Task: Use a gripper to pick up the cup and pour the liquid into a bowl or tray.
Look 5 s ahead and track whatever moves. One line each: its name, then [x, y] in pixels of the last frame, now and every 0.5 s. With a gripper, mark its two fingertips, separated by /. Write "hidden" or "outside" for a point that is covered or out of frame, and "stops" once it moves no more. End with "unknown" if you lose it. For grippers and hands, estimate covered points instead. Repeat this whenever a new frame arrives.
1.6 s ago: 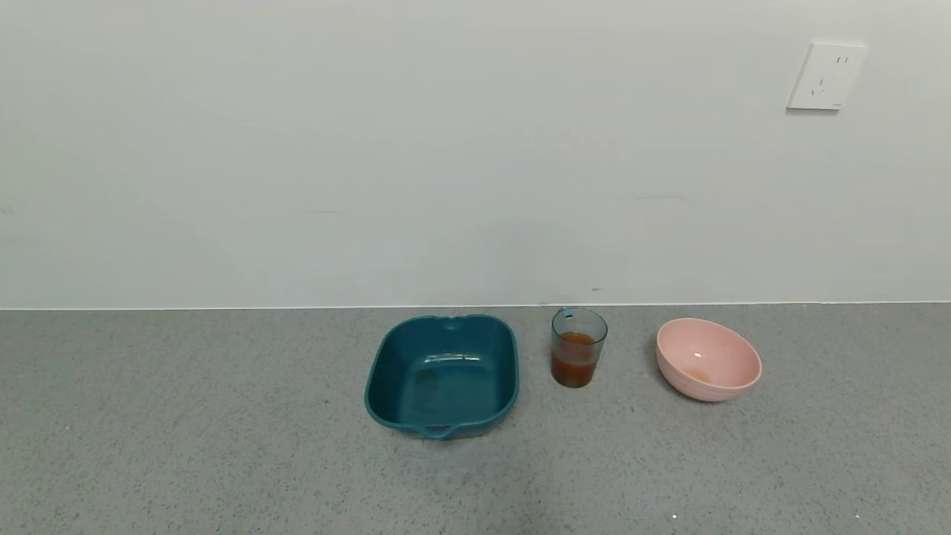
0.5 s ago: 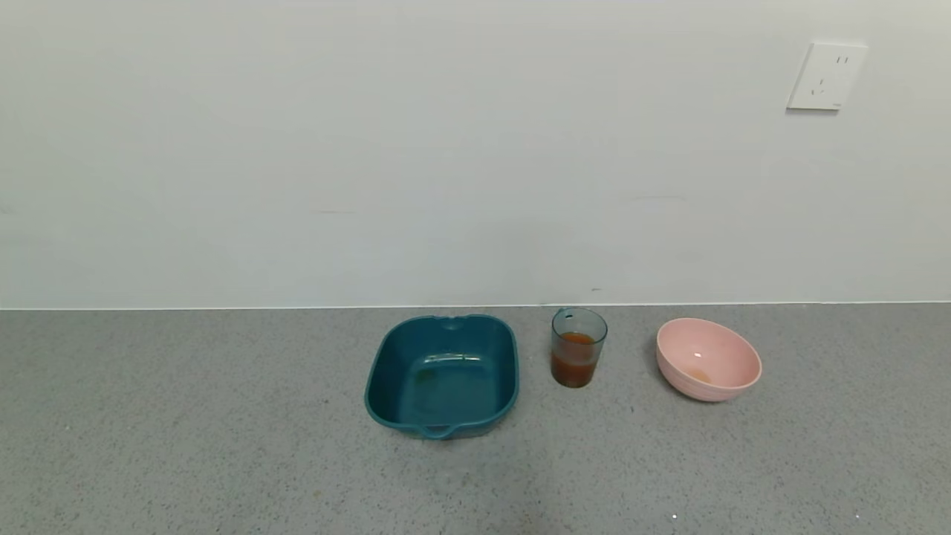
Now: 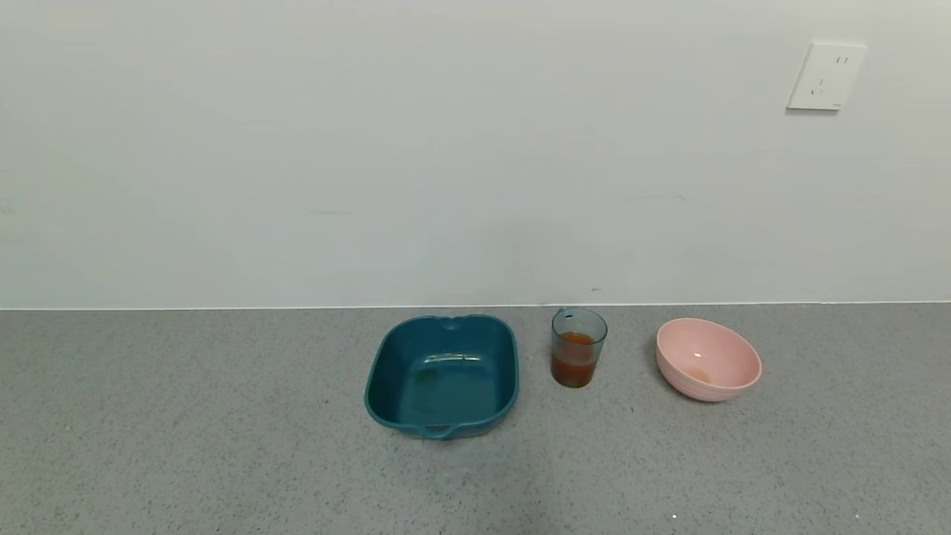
robot's right gripper: outside outside [872, 394]/outside [738, 408]/[814, 379] [653, 420]/[726, 399] [609, 409]/[678, 396] [588, 396]/[652, 386] [572, 391]/[632, 382] [560, 379]/[618, 370] [553, 375]/[611, 368] [550, 368]/[607, 360]

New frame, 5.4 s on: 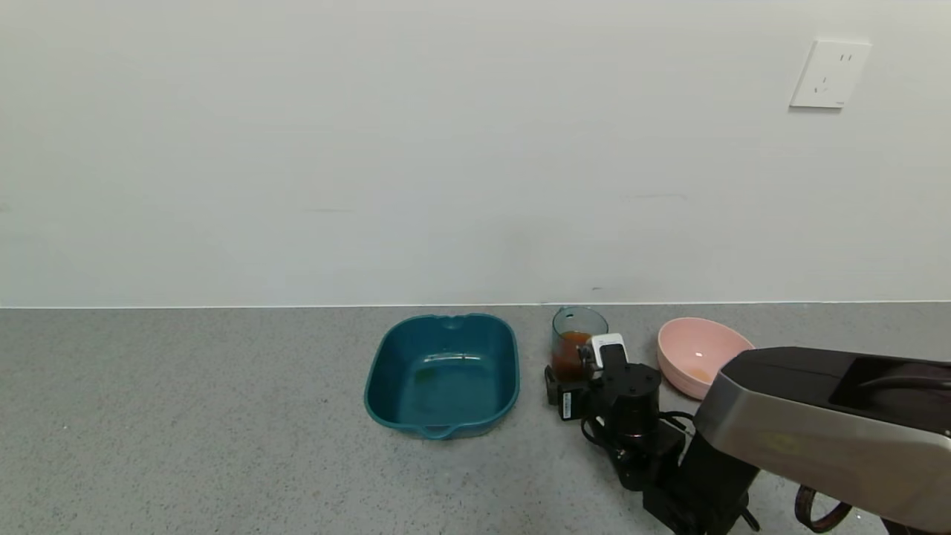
translucent blue cup: [576, 348] [576, 348] [576, 348] [576, 348] [576, 347] [576, 346] [580, 345] [580, 345] [583, 324] [587, 302] [606, 280]
robot's right gripper: [551, 369]/[607, 362] [553, 364]/[608, 359] [551, 357]/[605, 352] [549, 355]/[603, 347] [550, 346]/[603, 339] [550, 341]/[603, 334] [555, 340]/[597, 335] [555, 340]/[597, 335] [555, 338]/[598, 333] [555, 318]/[599, 312] [573, 274]/[621, 268]

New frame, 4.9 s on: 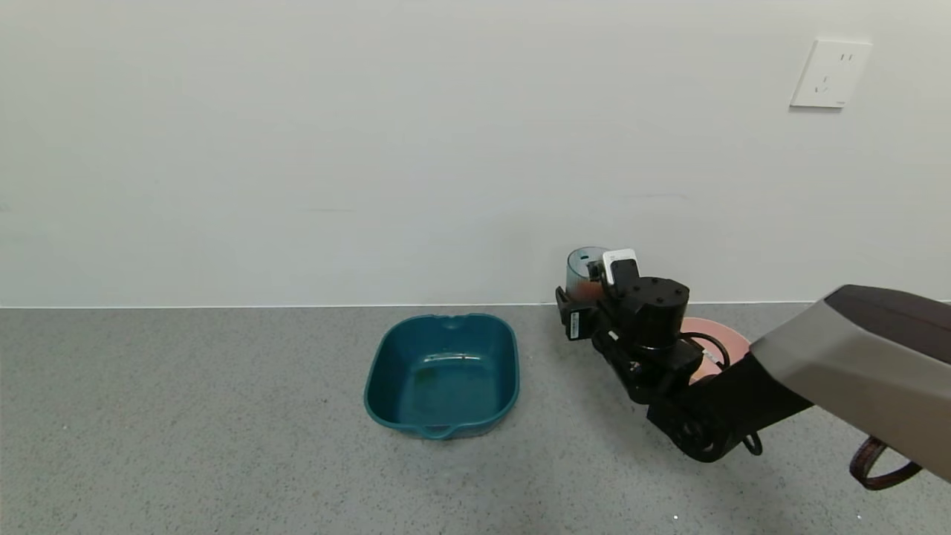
translucent blue cup: [590, 285] [649, 266] [708, 247] [766, 241] [801, 265] [804, 283] [809, 296] [814, 310] [808, 312] [802, 314] [795, 315]
robot's right gripper: [565, 287]/[612, 281] [608, 250]/[658, 245] [668, 238]/[720, 234] [727, 241]/[780, 238] [760, 265]/[814, 261] [763, 285]/[817, 279] [780, 305]/[832, 293] [779, 315]/[829, 301] [775, 327]/[824, 310] [773, 330]/[821, 310] [767, 332]/[813, 308]

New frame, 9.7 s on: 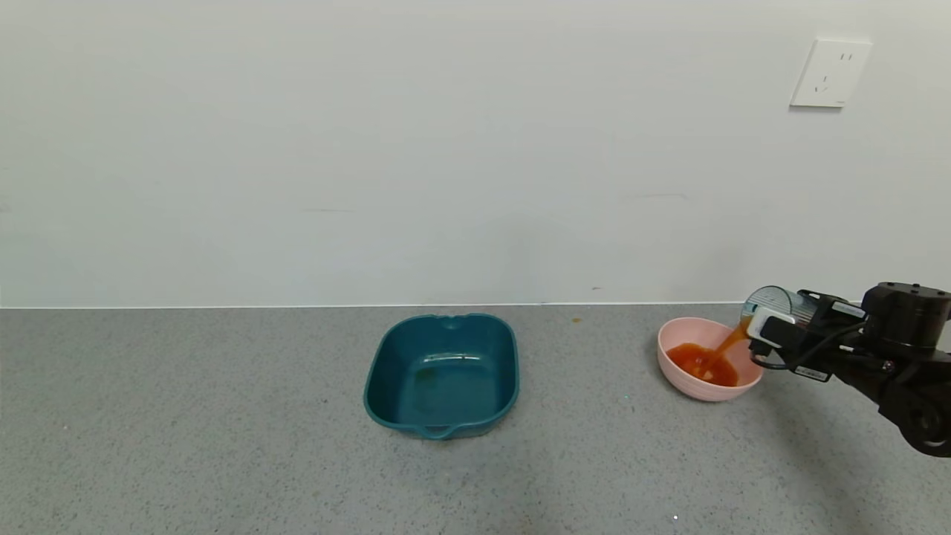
translucent blue cup: [779, 318] [778, 318] [778, 317] [777, 317] [771, 318] [766, 319] [768, 324] [783, 315] [802, 311] [846, 313] [850, 321]
robot's right gripper: [778, 339]/[802, 295] [780, 338]/[799, 294] [785, 334]/[797, 288] [787, 330]/[791, 284] [786, 331]/[782, 285] [781, 332]/[777, 286] [777, 338]/[781, 291] [783, 335]/[810, 290] [784, 331]/[833, 299] [810, 321]/[874, 311] [806, 316]/[866, 322]

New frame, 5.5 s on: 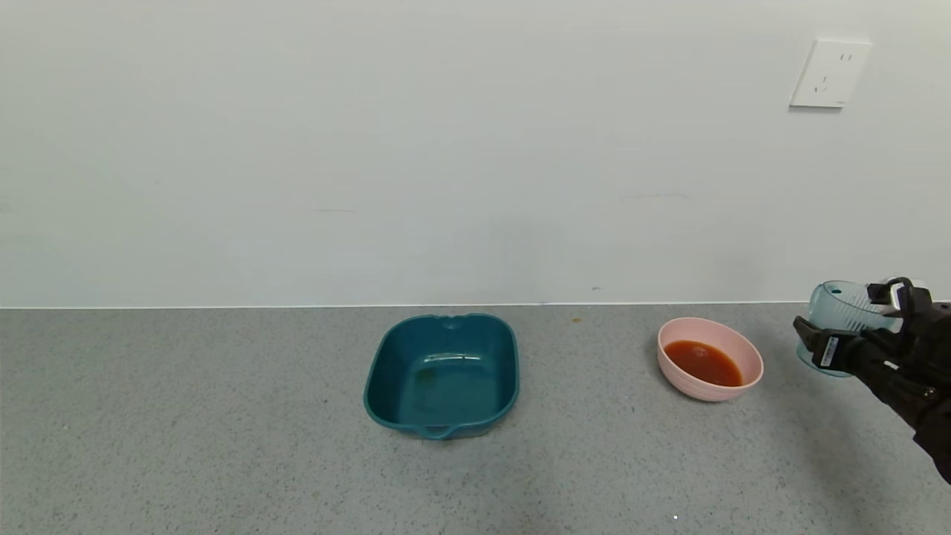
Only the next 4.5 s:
translucent blue cup: [844, 328] [829, 343] [818, 347] stops
robot's right gripper: [803, 323]/[860, 328] [790, 338]/[842, 344] [780, 343]/[829, 348] [778, 344]/[826, 349] [774, 346]/[829, 353] [776, 347]/[834, 353] [810, 343]/[876, 350] [876, 319]/outside outside outside

